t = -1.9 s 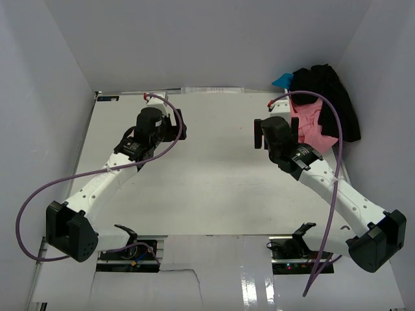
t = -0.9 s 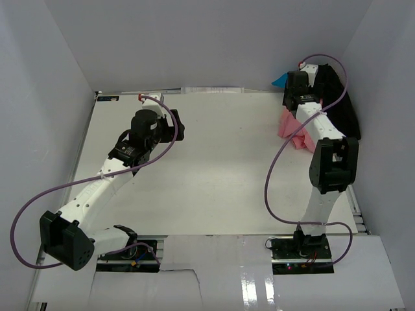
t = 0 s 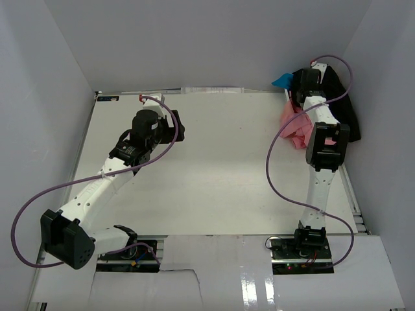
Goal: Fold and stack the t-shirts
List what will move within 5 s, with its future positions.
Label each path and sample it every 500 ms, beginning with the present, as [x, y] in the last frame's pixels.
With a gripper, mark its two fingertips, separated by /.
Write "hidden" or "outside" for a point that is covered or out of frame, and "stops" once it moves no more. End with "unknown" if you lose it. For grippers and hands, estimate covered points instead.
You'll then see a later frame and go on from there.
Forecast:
black t-shirt: [327, 100] [326, 100] [266, 106] [225, 163] [230, 167] [233, 169] [235, 170] [235, 170] [234, 169] [228, 165] [220, 160]
robot's left gripper: [162, 128]/[183, 128] [163, 129]/[184, 128] [163, 129]/[184, 128] [154, 126]/[176, 124] [154, 128]/[176, 125] [145, 133]/[165, 126] [136, 136]/[155, 127] [137, 136]/[156, 127] [137, 136]/[156, 127] [138, 136]/[157, 127] [147, 133]/[165, 126]
robot's right gripper: [307, 96]/[313, 98] [303, 86]/[303, 86] [254, 61]/[254, 61] [247, 123]/[248, 123] [264, 119]/[266, 119] [231, 153]/[248, 147] [211, 152]/[221, 146] [211, 142]/[219, 137] [214, 145]/[219, 142] [217, 146]/[217, 146] [219, 98]/[219, 98]

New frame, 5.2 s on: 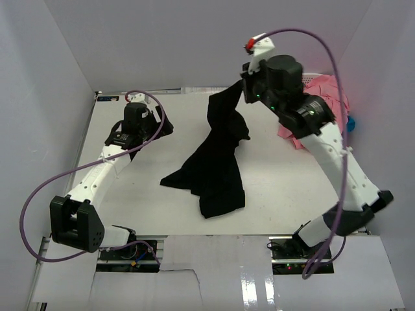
black t-shirt: [214, 157] [218, 165] [222, 167] [226, 165] [226, 165] [226, 165] [225, 160] [226, 133] [242, 147] [245, 154] [243, 156]
robot's left gripper: [154, 132]/[172, 126] [173, 134]/[190, 132] [194, 143]/[210, 150] [203, 152]/[217, 164] [209, 154]/[217, 162] [211, 157]/[218, 164] [209, 151]/[209, 151] [196, 108]/[196, 108] [219, 146]/[219, 146] [204, 156]/[219, 161] [172, 142]/[188, 141]
robot's right gripper: [241, 82]/[241, 82] [254, 106]/[254, 106] [263, 94]/[263, 94] [268, 83]/[268, 83] [266, 86]/[266, 86] [266, 86]/[266, 86] [266, 85]/[266, 85] [286, 80]/[286, 80] [304, 88]/[304, 88] [302, 103]/[302, 103] [303, 109]/[303, 109]

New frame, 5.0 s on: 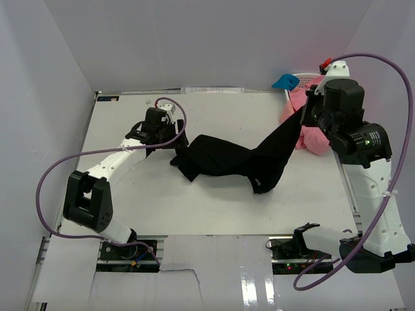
black t-shirt: [243, 156] [242, 157] [238, 157] [231, 160] [226, 163] stops
robot's left gripper: [172, 143]/[188, 143] [167, 139]/[182, 138] [168, 121]/[183, 126] [164, 131]/[176, 140] [161, 141]/[170, 150] [166, 140]/[173, 149] [171, 139]/[175, 146] [176, 144]/[176, 144] [184, 142]/[184, 142] [177, 144]/[177, 144] [177, 151]/[177, 151]
robot's right gripper: [304, 108]/[304, 108] [300, 112]/[300, 112] [288, 101]/[288, 101] [271, 98]/[272, 98] [266, 109]/[273, 108] [264, 115]/[273, 114] [266, 115]/[274, 114] [265, 120]/[274, 119] [248, 132]/[263, 129] [231, 138]/[242, 134] [216, 136]/[227, 131]

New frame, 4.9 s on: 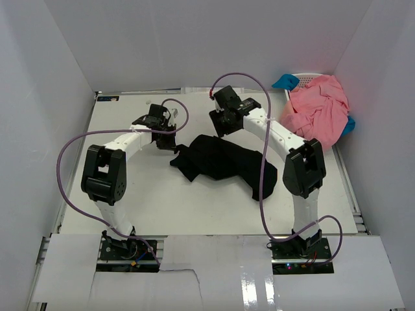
black t-shirt: [226, 163] [226, 163] [226, 163] [226, 161] [226, 155] [222, 136] [218, 129] [214, 156] [201, 171] [188, 143] [198, 94]
robot's left gripper: [176, 149]/[176, 149] [178, 153]/[178, 153] [178, 153]/[178, 153] [178, 153]/[178, 153] [170, 142]/[170, 142] [162, 105]/[162, 105] [127, 88]/[127, 88] [103, 120]/[103, 120] [80, 98]/[80, 98] [109, 79]/[109, 79] [97, 35]/[97, 35]
robot's right gripper: [220, 135]/[230, 131] [212, 138]/[222, 133] [213, 141]/[220, 137] [219, 136]/[219, 136] [243, 107]/[243, 107] [268, 93]/[268, 93] [308, 68]/[308, 68] [307, 127]/[307, 127] [323, 84]/[323, 84] [284, 63]/[284, 63] [311, 15]/[311, 15]

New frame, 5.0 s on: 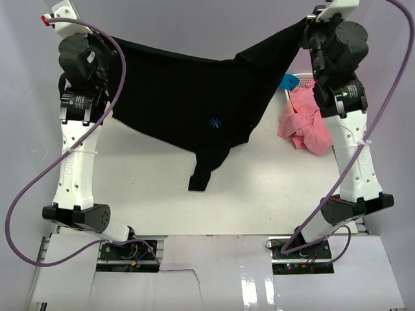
black t-shirt: [198, 95] [222, 80] [246, 124] [233, 177] [242, 192] [211, 160] [220, 81] [217, 111] [213, 135] [212, 141] [212, 145]
robot's left gripper: [97, 34]/[97, 34] [64, 36]/[64, 36] [82, 81]/[82, 81] [29, 104]/[29, 104] [59, 93]/[59, 93] [126, 90]/[126, 90] [103, 45]/[103, 45] [133, 150]/[133, 150] [130, 157]/[130, 157] [128, 172]/[128, 172] [125, 180]/[125, 180]
robot's right gripper: [311, 15]/[311, 15] outside outside outside outside [273, 52]/[273, 52] [314, 7]/[314, 7] [262, 138]/[262, 138] [267, 180]/[267, 180] [272, 202]/[272, 202] [278, 201]/[278, 201]

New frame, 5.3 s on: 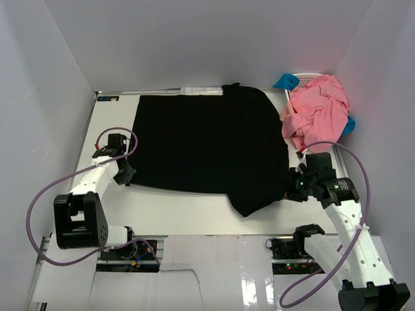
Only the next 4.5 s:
black t-shirt: [212, 146] [211, 141] [210, 136] [209, 131] [208, 129] stops
robot's left gripper: [127, 181]/[127, 181] [127, 167]/[127, 167] [133, 157]/[133, 157] [131, 140]/[131, 140] [132, 140]/[132, 140] [133, 141]/[133, 141] [132, 139]/[132, 139] [132, 140]/[132, 140] stops
robot's right gripper: [277, 195]/[277, 195] [276, 172]/[276, 172] [273, 147]/[273, 147] [270, 130]/[270, 130] [265, 116]/[265, 116] [262, 111]/[262, 111] [263, 109]/[263, 109] [269, 110]/[269, 110] [272, 114]/[272, 114] [266, 111]/[277, 114]

